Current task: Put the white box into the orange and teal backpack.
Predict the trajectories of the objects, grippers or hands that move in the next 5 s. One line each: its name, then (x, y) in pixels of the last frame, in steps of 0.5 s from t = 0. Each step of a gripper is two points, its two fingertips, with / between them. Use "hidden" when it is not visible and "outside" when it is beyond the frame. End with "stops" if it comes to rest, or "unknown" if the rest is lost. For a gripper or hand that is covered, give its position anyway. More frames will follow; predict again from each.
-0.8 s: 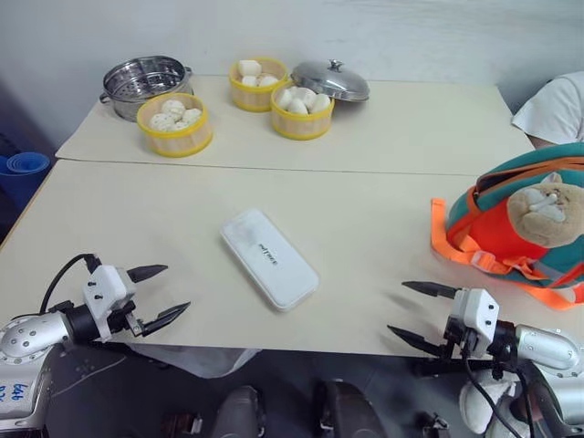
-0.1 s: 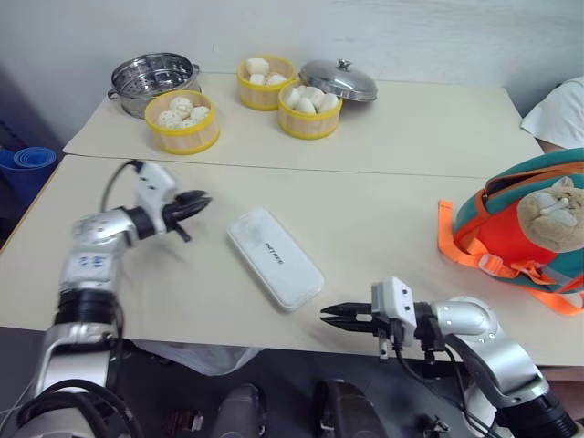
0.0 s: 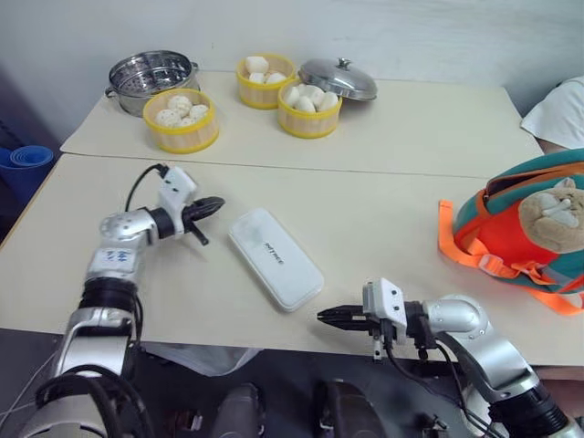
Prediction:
white rectangular box: (274, 259) (280, 260) (315, 265) (318, 265) (318, 265) (319, 265) (319, 257) (323, 284) (318, 291) (277, 276) (240, 252)
orange and teal backpack: (540, 224) (540, 224) (540, 224) (540, 224) (540, 224) (540, 224) (540, 224) (540, 224) (543, 216) (500, 210) (447, 224)
tan plush keychain: (554, 215) (554, 215) (554, 215) (554, 215) (554, 215) (554, 215) (554, 215) (554, 215) (552, 201) (461, 171) (385, 199)
left gripper: (224, 200)/(225, 203) (240, 219)/(241, 222) (255, 263)/(256, 266) (245, 263)/(242, 266) (268, 262)/(264, 267) (291, 261)/(286, 268) (301, 257)/(296, 264) (298, 291)/(297, 282) (291, 299)/(291, 286) (257, 284)/(256, 275) (225, 261)/(224, 253)
right gripper: (317, 314)/(317, 318) (313, 302)/(313, 305) (371, 276)/(371, 279) (381, 277)/(381, 280) (376, 274)/(376, 277) (372, 270)/(372, 273) (400, 284)/(393, 295) outside (509, 243)/(503, 245) (420, 229)/(413, 233) (384, 265)/(379, 271)

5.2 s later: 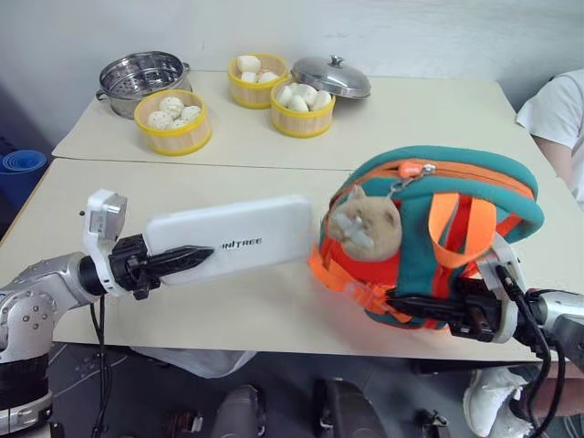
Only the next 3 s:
white rectangular box: (229, 240) (285, 192) (335, 214) hidden hidden hidden hidden
orange and teal backpack: (427, 235) (433, 243) (435, 242) (432, 239) (426, 235) (422, 226) (416, 224)
tan plush keychain: (364, 226) (370, 245) (363, 246) (367, 243) (359, 236) (354, 220) (322, 193)
left gripper: (214, 250)/(214, 243) (265, 211)/(261, 203) (310, 226)/(310, 209) (396, 219)/(395, 202) (304, 244)/(304, 198) (357, 255)/(347, 193) (321, 207)/(316, 187)
right gripper: (391, 294)/(386, 300) (393, 300)/(389, 308) (387, 299)/(382, 307) (383, 294)/(378, 300) (375, 285)/(370, 291) (370, 276)/(365, 283) (369, 275)/(364, 282)

